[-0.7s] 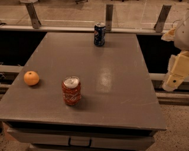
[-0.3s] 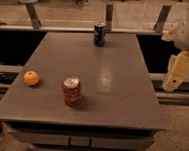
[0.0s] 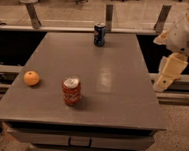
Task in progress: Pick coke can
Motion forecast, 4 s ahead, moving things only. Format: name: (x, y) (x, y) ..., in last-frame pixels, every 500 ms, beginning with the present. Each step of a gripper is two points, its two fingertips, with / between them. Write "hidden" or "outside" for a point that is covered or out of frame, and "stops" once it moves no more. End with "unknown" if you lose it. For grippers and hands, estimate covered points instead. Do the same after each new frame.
red coke can: (71, 91) (71, 91) (71, 91) (71, 91) (71, 91) (66, 95) (66, 88) (73, 72) (86, 50)
robot gripper: (157, 89)/(154, 41) (120, 91)/(120, 49) (97, 97)/(99, 57) (83, 106)/(85, 65) (68, 110)/(71, 75) (58, 104)/(61, 82) (57, 91)/(61, 76) (64, 73)/(68, 61) (78, 50)/(83, 39)

